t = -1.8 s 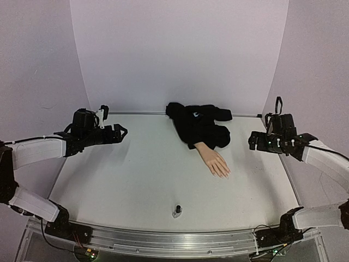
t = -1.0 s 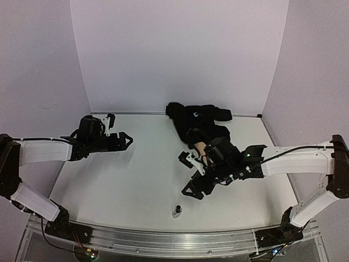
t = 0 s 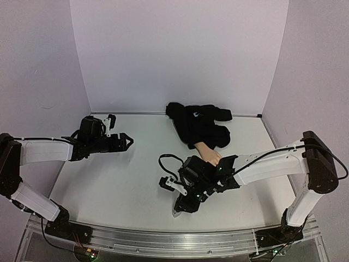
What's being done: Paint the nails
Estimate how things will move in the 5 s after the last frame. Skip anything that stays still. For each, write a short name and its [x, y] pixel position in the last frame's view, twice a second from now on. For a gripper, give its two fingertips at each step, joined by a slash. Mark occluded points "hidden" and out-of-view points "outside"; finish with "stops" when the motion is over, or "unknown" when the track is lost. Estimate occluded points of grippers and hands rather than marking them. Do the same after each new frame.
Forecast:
clear nail polish bottle: [177, 213] [178, 208] [192, 174] [191, 159] [187, 158] [187, 158] [184, 156] [181, 152] [179, 148] [178, 149] [177, 157]
black brush cap: [178, 208] [179, 203] [195, 169] [194, 155] [191, 153] [190, 153] [188, 151] [185, 146] [183, 142] [182, 143] [179, 151]
left gripper: [134, 140]/[133, 142] [135, 140]/[134, 142] [155, 148]/[163, 158] [178, 151]/[184, 163] [186, 153]/[190, 162] [187, 154]/[190, 162] [186, 154]/[188, 160] [184, 151]/[186, 155] [183, 147]/[185, 151] [181, 148]/[183, 152] [177, 156]/[178, 161]
right gripper: [175, 208]/[179, 210] [176, 203]/[180, 206] [192, 167]/[196, 171] [192, 153]/[195, 156] [189, 151]/[192, 155] [187, 151]/[191, 155] [186, 149]/[189, 153] [184, 144]/[186, 148] [181, 140]/[183, 144] [179, 141]/[181, 145] [175, 149]/[177, 153]

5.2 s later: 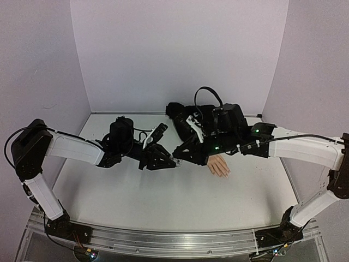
clear nail polish bottle: [176, 161] [174, 137] [175, 140] [177, 145] [178, 138] [178, 135] [179, 144] [177, 150] [176, 142] [175, 141] [174, 159]
black brush cap: [178, 154] [176, 130] [178, 134] [179, 139] [179, 131] [181, 128] [181, 137] [179, 142] [178, 134] [177, 134] [175, 151]
left gripper: [174, 160]/[176, 165] [175, 137]/[177, 141] [176, 140]/[179, 144] [177, 145]/[180, 149] [178, 138]/[180, 142] [180, 135]/[182, 139] [179, 144]/[181, 148] [176, 149]/[178, 154] [177, 141]/[179, 146] [176, 141]/[178, 145] [172, 159]/[174, 165]
right gripper: [173, 153]/[174, 156] [179, 139]/[179, 143] [176, 133]/[176, 137] [178, 138]/[178, 142] [181, 134]/[181, 140] [181, 129]/[181, 134] [178, 135]/[179, 139] [178, 144]/[177, 149] [176, 134]/[176, 138] [175, 131]/[176, 135] [172, 145]/[171, 150]

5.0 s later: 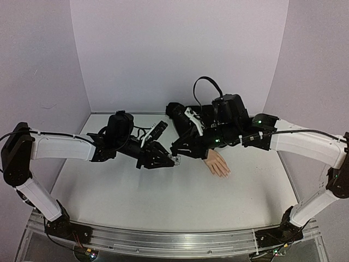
clear nail polish bottle: [174, 159] [173, 133] [173, 135] [172, 147] [168, 144] [169, 131] [169, 130] [170, 131] [170, 136] [164, 151] [161, 129]
black brush cap: [175, 151] [176, 125] [175, 127] [174, 139] [171, 135] [172, 124] [172, 123] [173, 123] [172, 129] [166, 142] [164, 119]
left gripper: [172, 159]/[174, 165] [174, 133]/[176, 137] [174, 135]/[176, 138] [172, 147]/[174, 152] [168, 144]/[170, 149] [171, 132]/[173, 136] [171, 130]/[173, 133] [173, 131]/[175, 134] [171, 137]/[173, 140] [162, 150]/[163, 156] [161, 128]/[163, 134]
right gripper: [172, 145]/[171, 150] [179, 133]/[179, 136] [172, 125]/[174, 129] [170, 136]/[170, 140] [170, 145]/[170, 149] [175, 120]/[176, 126] [170, 122]/[170, 126] [170, 121]/[171, 125] [168, 126]/[169, 130] [164, 142]/[164, 146] [170, 139]/[171, 142]

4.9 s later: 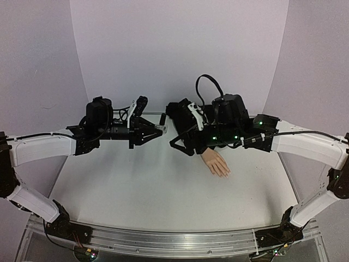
clear nail polish bottle: [161, 129] [165, 130] [167, 137] [167, 141] [167, 136] [166, 134] [166, 134] [166, 138] [167, 150] [167, 149] [167, 145]
black brush cap: [163, 119] [168, 122] [169, 129] [170, 133] [169, 127] [169, 126] [168, 126] [169, 130] [172, 142] [172, 141] [172, 137]
left gripper: [160, 128]/[162, 134] [166, 130]/[168, 134] [166, 136]/[168, 141] [166, 140]/[168, 146] [165, 135]/[168, 141] [166, 134]/[168, 139] [165, 134]/[167, 139] [165, 137]/[168, 143] [166, 148]/[168, 154] [166, 148]/[168, 154] [166, 144]/[168, 150]
right gripper: [170, 142]/[171, 145] [166, 120]/[167, 124] [167, 126]/[166, 131] [169, 134]/[168, 138] [172, 138]/[172, 141] [169, 129]/[169, 132] [164, 126]/[165, 130] [166, 129]/[165, 133] [169, 141]/[168, 145] [171, 143]/[170, 148] [171, 140]/[171, 144]

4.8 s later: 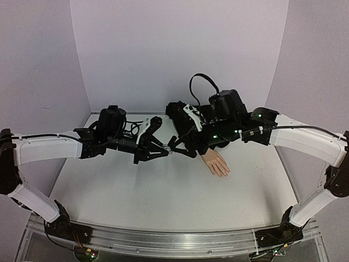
clear nail polish bottle: [167, 149] [165, 137] [165, 133] [166, 142] [167, 149] [167, 150] [167, 151] stops
black brush cap: [172, 141] [170, 130] [169, 125] [170, 134] [170, 142] [171, 143] [172, 144] [173, 144] [174, 144] [176, 144] [178, 144]
left gripper: [166, 147]/[168, 154] [166, 137]/[168, 142] [166, 133]/[168, 137] [166, 141]/[168, 146] [165, 147]/[168, 154] [165, 149]/[168, 155] stops
right gripper: [172, 145]/[172, 150] [168, 129]/[169, 133] [166, 123]/[167, 127] [164, 133]/[164, 138] [164, 142]/[164, 146] [168, 143]/[167, 146] [169, 143]/[168, 147] [170, 142]/[170, 146] [172, 142]/[171, 146] [173, 142]/[172, 146] [175, 142]/[174, 146]

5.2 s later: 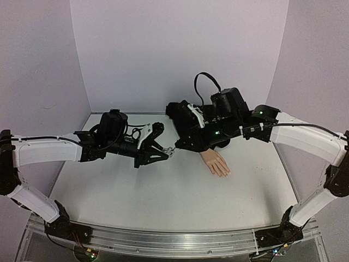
clear nail polish bottle: [168, 152] [168, 145] [169, 131] [171, 128] stops
black brush cap: [179, 144] [205, 142] [229, 157] [231, 168] [230, 167] stops
left gripper: [166, 151]/[168, 157] [166, 144]/[168, 150] [168, 131]/[170, 136] [171, 128]/[173, 133] stops
right gripper: [176, 142]/[176, 146] [202, 141]/[201, 145] [225, 156]/[226, 160] [228, 167]/[230, 170] [227, 167]/[229, 170] [226, 166]/[228, 169] stops

